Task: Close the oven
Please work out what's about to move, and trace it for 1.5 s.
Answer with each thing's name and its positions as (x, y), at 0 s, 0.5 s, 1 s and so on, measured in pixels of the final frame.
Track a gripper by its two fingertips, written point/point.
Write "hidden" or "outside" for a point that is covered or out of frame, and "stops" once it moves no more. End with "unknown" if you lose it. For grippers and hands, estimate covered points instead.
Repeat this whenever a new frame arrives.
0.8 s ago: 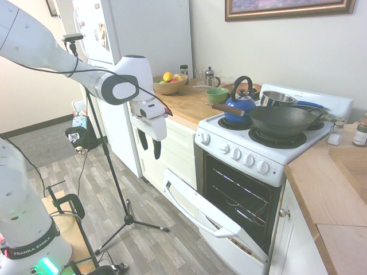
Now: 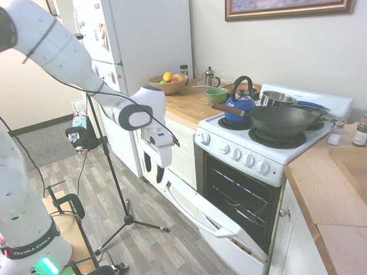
robot gripper: (149, 171)/(158, 183) (166, 191)/(177, 204) (174, 197)/(186, 209) (177, 196)/(189, 207)

